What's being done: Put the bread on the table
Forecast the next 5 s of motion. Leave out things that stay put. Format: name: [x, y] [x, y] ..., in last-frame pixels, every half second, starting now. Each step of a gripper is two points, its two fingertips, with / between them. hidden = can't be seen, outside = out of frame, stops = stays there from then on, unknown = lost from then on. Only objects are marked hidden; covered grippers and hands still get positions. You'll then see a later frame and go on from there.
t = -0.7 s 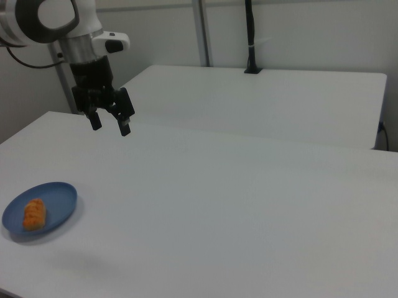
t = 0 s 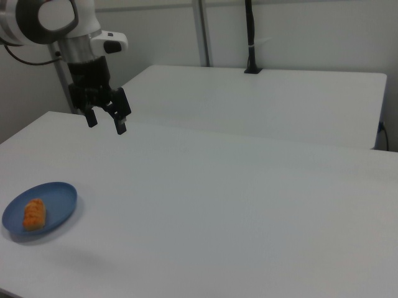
golden bread roll: [34, 215] [34, 215] [34, 215] [34, 215] [34, 215] [33, 216] [31, 205] [29, 190] [40, 181] [78, 186] [96, 199]
gripper: [124, 132]/[98, 126] [82, 127]/[54, 125] [55, 166]/[27, 167] [50, 194]/[21, 196] [48, 208]/[20, 209] [48, 213]/[27, 215] [41, 214]/[36, 214] [35, 195]/[30, 195] [42, 178]/[37, 178] [87, 183]/[82, 182] [114, 210]/[109, 209]

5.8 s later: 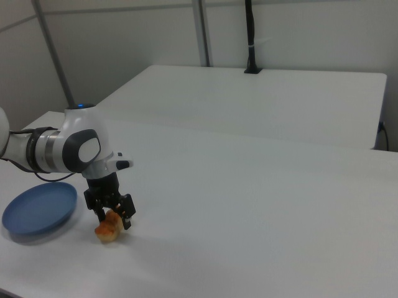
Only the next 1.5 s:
gripper: [131, 227]/[110, 222] [132, 222]/[109, 217] [131, 182]/[107, 179] [135, 139]/[110, 136]

